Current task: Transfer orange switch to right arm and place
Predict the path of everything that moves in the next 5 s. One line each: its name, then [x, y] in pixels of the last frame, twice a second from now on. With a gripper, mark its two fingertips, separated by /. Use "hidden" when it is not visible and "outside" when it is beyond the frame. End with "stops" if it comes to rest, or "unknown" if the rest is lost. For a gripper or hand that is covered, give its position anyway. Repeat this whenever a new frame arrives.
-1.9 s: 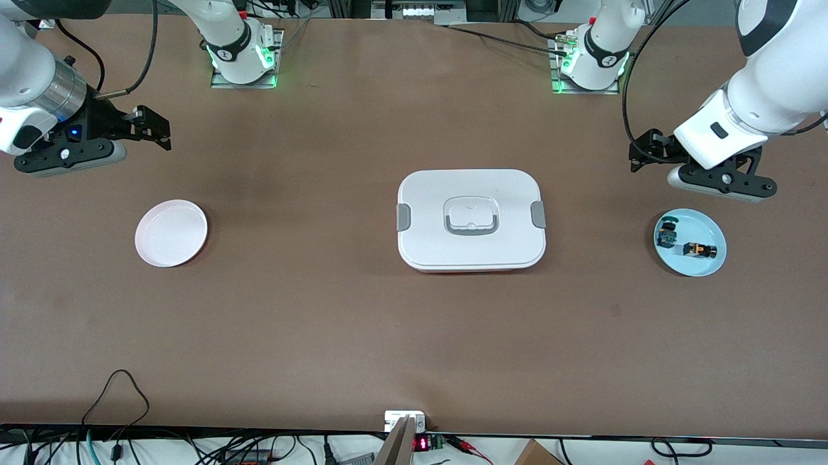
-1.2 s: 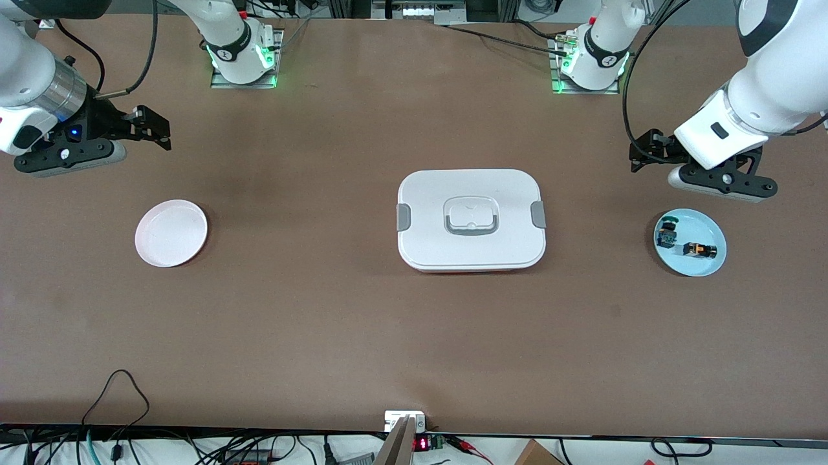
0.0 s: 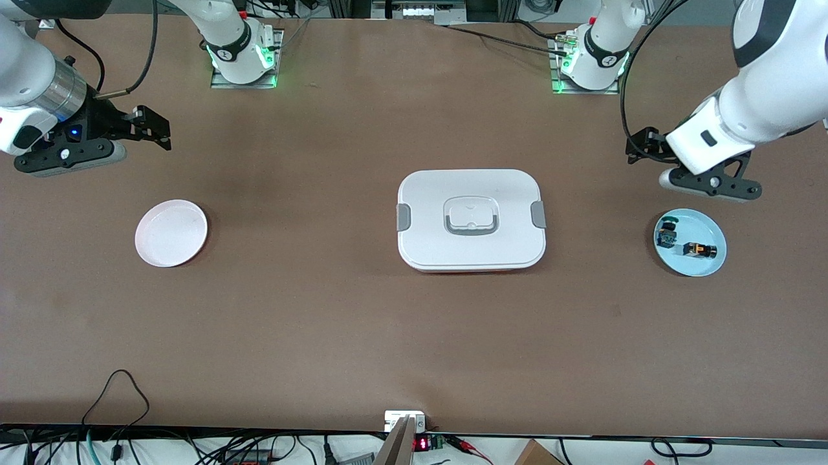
robot's left gripper: [630, 160]/[679, 169] [621, 206]/[666, 214] [655, 223]/[701, 227] [665, 231]/[707, 234] [686, 234]/[724, 239] [684, 238]/[720, 245] [685, 247]/[720, 254] [679, 250]/[714, 257] [689, 250]/[725, 255] stops

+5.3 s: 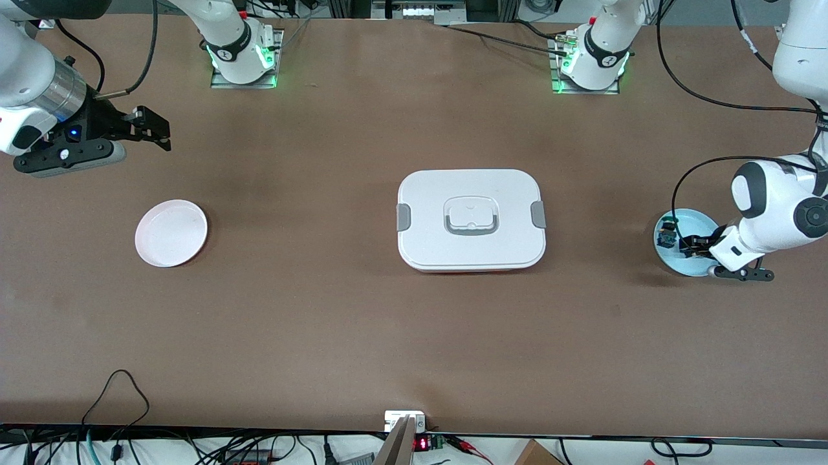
orange and black switch: [700, 249] [700, 249] [705, 237] [680, 222] [603, 207] [516, 187] [429, 166] [385, 156] stops
robot's left gripper: [682, 249]/[715, 252] [686, 250]/[712, 252] [690, 236]/[717, 241] [687, 220]/[715, 230] [589, 199]/[611, 219] [505, 159]/[516, 188] [423, 144]/[422, 180] [380, 138]/[376, 174] stops
robot's right gripper: [117, 158]/[167, 148] [118, 160]/[168, 149] [119, 161]/[168, 151] [118, 162]/[168, 152] [118, 162]/[167, 152] [117, 162]/[167, 152] [122, 168]/[171, 158] [177, 180]/[213, 166] [230, 168]/[241, 155] [302, 166]/[293, 159] [371, 168]/[363, 165]

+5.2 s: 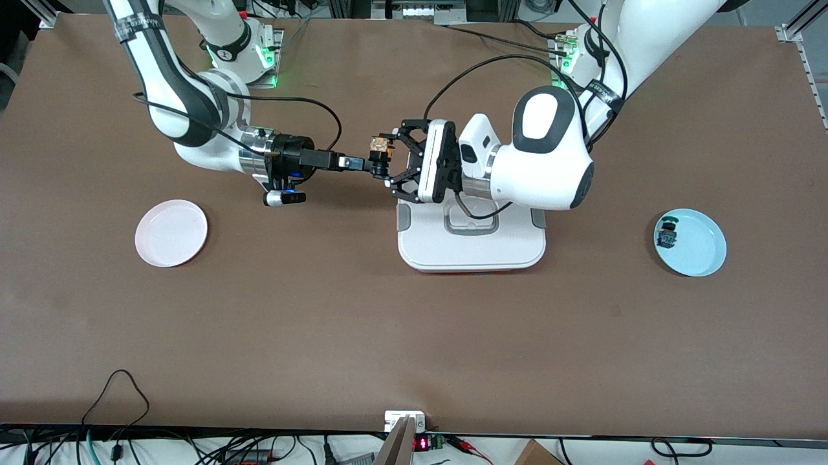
orange and black switch: [380, 156] [380, 156] [380, 156] [378, 155] [376, 155] [374, 156] [361, 161] [328, 160] [225, 141] [143, 133] [122, 146]
robot's left gripper: [381, 138]/[375, 174] [381, 138]/[375, 174] [380, 138]/[375, 173] [378, 135]/[372, 171] [377, 135]/[372, 171] [382, 131]/[375, 178] [423, 128]/[411, 177] [472, 119]/[462, 168] [500, 136]/[503, 181] [535, 166]/[555, 206] [581, 164]/[618, 198]
robot's right gripper: [376, 166]/[367, 164] [384, 158]/[374, 157] [388, 159]/[382, 159] [389, 160]/[385, 159] [389, 161]/[385, 160] [386, 163]/[383, 162] [373, 170]/[369, 169] [344, 168]/[339, 167] [245, 149]/[239, 145] [150, 142]/[154, 137] [120, 161]/[135, 157]

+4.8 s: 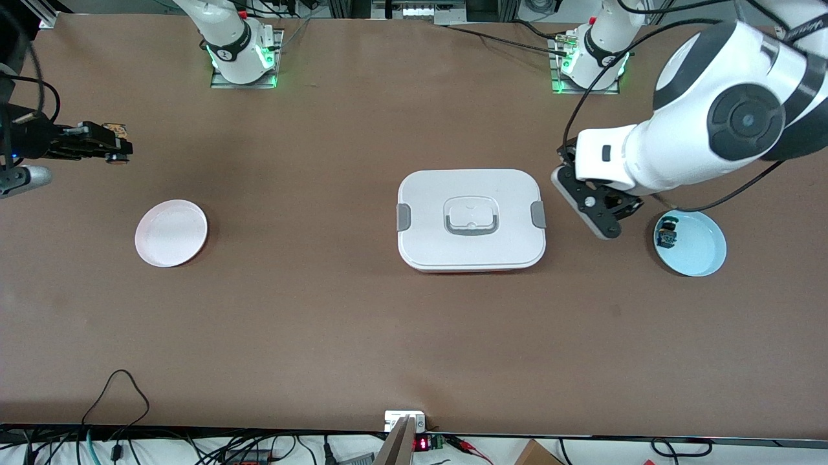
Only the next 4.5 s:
orange and black switch: [116, 142] [139, 151] [150, 177] [161, 193] [173, 206] [185, 218] stops
robot's left gripper: [562, 167]/[593, 204] [629, 158]/[676, 181] [686, 182]/[734, 200] [679, 172]/[726, 183] [677, 183]/[723, 191] [685, 186]/[730, 191] [699, 185]/[746, 190] [703, 176]/[755, 181] [697, 175]/[748, 178] [697, 166]/[748, 167]
robot's right gripper: [118, 155]/[132, 151] [137, 166]/[153, 163] [146, 192]/[162, 189] [157, 213]/[172, 210] [177, 225]/[190, 223] [174, 232]/[195, 228] [153, 230]/[189, 223] [120, 205]/[160, 198] [109, 136]/[156, 128] [97, 99]/[149, 92]

